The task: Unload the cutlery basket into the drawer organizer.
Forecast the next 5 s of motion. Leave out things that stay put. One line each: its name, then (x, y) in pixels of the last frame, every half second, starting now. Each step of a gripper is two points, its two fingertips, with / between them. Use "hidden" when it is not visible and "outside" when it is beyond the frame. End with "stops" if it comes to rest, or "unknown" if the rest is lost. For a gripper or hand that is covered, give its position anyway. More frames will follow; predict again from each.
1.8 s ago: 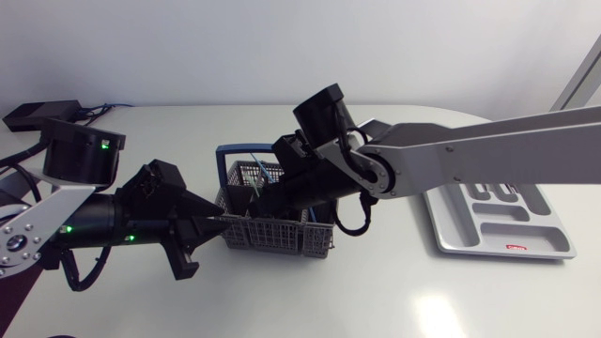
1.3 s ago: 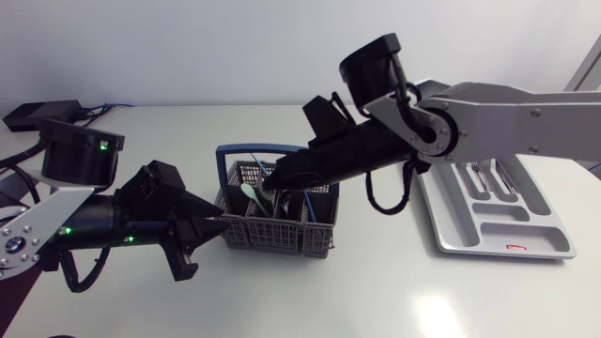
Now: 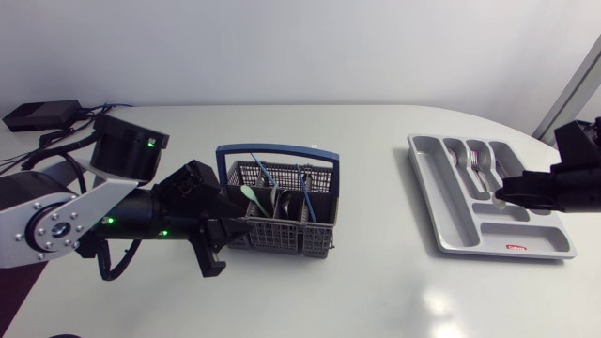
small metal teaspoon: (502, 202) (519, 225) (531, 244) (526, 244) stops
white plastic spoon: (275, 204) (275, 204) (275, 204) hidden hidden hidden hidden hidden (261, 191) (290, 196) (318, 201)
robot's left gripper: (247, 214)/(255, 231) (254, 209)/(262, 226) (256, 203)/(265, 219) (259, 183)/(270, 197) (273, 179)/(285, 191) (272, 182)/(283, 192) (280, 185)/(282, 188) (276, 176)/(277, 177) (268, 136)/(269, 138) (303, 132)/(305, 133) (328, 149)/(329, 149)
robot's right gripper: (493, 197)/(494, 197) (531, 223)/(532, 223) (507, 234)/(512, 234) (486, 224)/(512, 227) (479, 218)/(508, 221) (476, 219)/(506, 222) (477, 221)/(507, 224) (474, 224)/(504, 226) (445, 216)/(474, 212) (392, 201)/(418, 185) (332, 205)/(358, 185)

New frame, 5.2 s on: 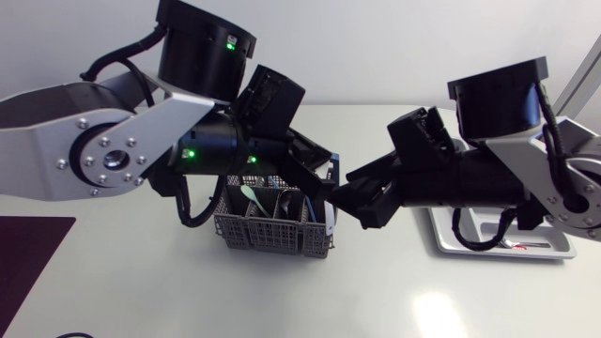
white plastic spoon: (330, 203) (333, 202) (335, 197) (355, 210) (437, 221) (500, 215) (537, 225) (531, 244) (523, 245) stops
robot's left gripper: (331, 155)/(333, 156) (335, 154)/(336, 155) (332, 142)/(343, 149) (293, 87)/(318, 98) (268, 149)/(287, 169) (276, 168)/(293, 191) (282, 174)/(298, 198) (284, 177)/(300, 201) (282, 184)/(297, 208) (278, 183)/(293, 205) (283, 184)/(294, 200)
robot's right gripper: (321, 198)/(347, 179) (319, 188)/(327, 182) (321, 185)/(322, 184) (342, 209)/(343, 208) (434, 225)/(434, 224) (492, 215)/(492, 213) (533, 230)/(532, 228) (521, 251)/(520, 241) (519, 237)/(523, 206) (501, 244)/(507, 210) (493, 255)/(499, 220)

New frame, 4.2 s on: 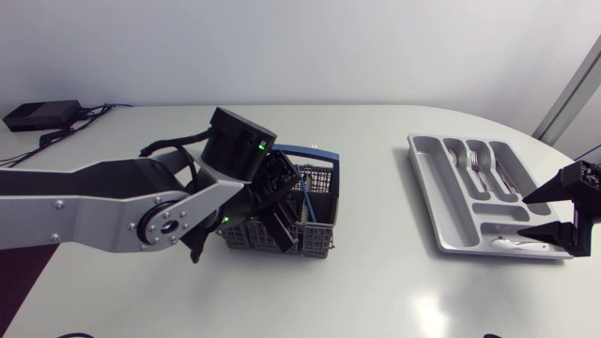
shiny metal spoon: hidden hidden hidden hidden hidden hidden (313, 177) (321, 185) (329, 190) (336, 192) (357, 197)
robot's left gripper: (281, 181)/(297, 205) (279, 181)/(294, 203) (285, 187)/(292, 196) (292, 192)/(293, 193) (293, 186)/(293, 187) (287, 153)/(288, 154) (301, 139)/(302, 140) (313, 146)/(315, 147) (311, 144)/(312, 145) (305, 134)/(319, 143) (231, 80)/(259, 93)
robot's right gripper: (514, 237)/(520, 204) (497, 249)/(502, 214) (492, 257)/(497, 222) (491, 258)/(496, 223) (487, 265)/(492, 229) (467, 250)/(476, 213) (399, 207)/(418, 169) (327, 194)/(349, 164) (312, 183)/(320, 174) (313, 180)/(314, 180) (343, 203)/(343, 203)

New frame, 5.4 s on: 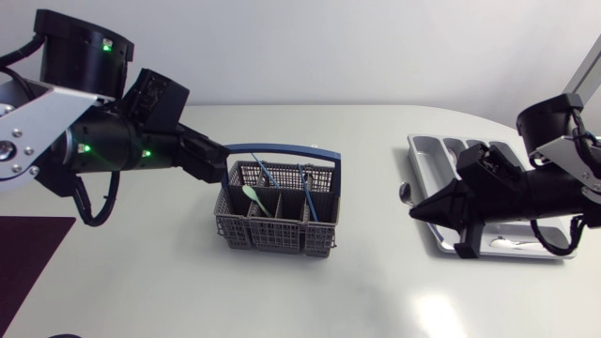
shiny metal spoon: (422, 212) (486, 212) (521, 220) (529, 238) (525, 244) stops
green plastic spoon: (256, 200) (256, 200) (256, 200) (256, 200) (256, 200) (256, 200) (256, 200) (256, 200) (257, 196) (266, 179) (300, 187)
robot's left gripper: (209, 138)/(233, 152) (204, 151)/(228, 165) (204, 155)/(227, 169) (211, 164)/(234, 177) (225, 186)/(245, 197) (231, 188)/(246, 192) (238, 189)/(252, 191) (252, 190)/(260, 191) (258, 184)/(259, 184) (256, 147)/(257, 147) (307, 175)/(308, 175)
robot's right gripper: (407, 215)/(407, 215) (474, 218)/(474, 218) (516, 229)/(516, 229) (519, 244)/(519, 243) (521, 252)/(520, 236) (502, 241)/(505, 215) (480, 247)/(483, 216) (474, 253)/(477, 220) (474, 254)/(477, 221) (462, 258)/(465, 224) (422, 227)/(427, 188)

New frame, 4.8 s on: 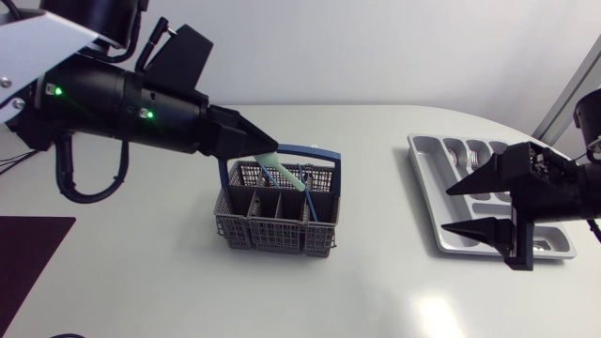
green plastic spoon: (279, 169) (332, 215) (356, 235) (359, 238) (358, 245) (404, 238) (481, 233) (526, 225) (532, 224) (528, 232) (523, 240)
robot's left gripper: (276, 147)/(277, 148) (342, 211)/(343, 212) (363, 219)/(364, 220) (364, 220)/(365, 221) (362, 219)/(367, 224) (325, 136)/(350, 151) (282, 160)/(307, 176) (273, 169)/(298, 186) (273, 175)/(297, 192) (274, 183)/(298, 200) (288, 179)/(312, 195)
robot's right gripper: (441, 232)/(446, 196) (385, 246)/(387, 198) (357, 249)/(357, 228) (352, 245)/(352, 239) (351, 246)/(351, 244) (388, 251)/(388, 250) (482, 241)/(482, 240) (521, 233)/(521, 232) (532, 227)/(532, 226) (527, 245)/(532, 232) (514, 248)/(532, 220)

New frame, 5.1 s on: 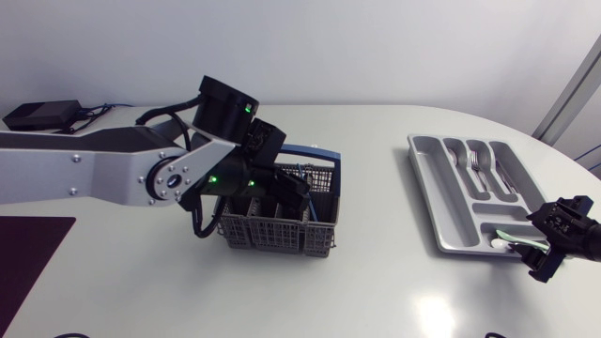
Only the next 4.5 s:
blue chopstick: (308, 194) (308, 194) (307, 194) hidden hidden (307, 178) (318, 173) (327, 172) (329, 177) (328, 180)
gray cutlery basket with blue handle: (279, 204) (278, 204) (277, 204) (267, 199) (259, 195) stops
robot's left gripper: (289, 175)/(313, 190) (292, 171)/(316, 183) (300, 178)/(319, 187) (310, 179)/(315, 181) (309, 179)/(310, 180) (317, 150)/(318, 151) (319, 118)/(320, 119) (338, 147)/(339, 147) (341, 149)/(342, 150) (337, 149)/(348, 153)
robot's right gripper: (506, 249)/(525, 221) (485, 252)/(505, 222) (484, 253)/(504, 224) (482, 255)/(502, 225) (482, 254)/(502, 224) (465, 255)/(485, 222) (397, 224)/(416, 186) (340, 207)/(354, 183) (325, 196)/(328, 192) (324, 197)/(324, 196)

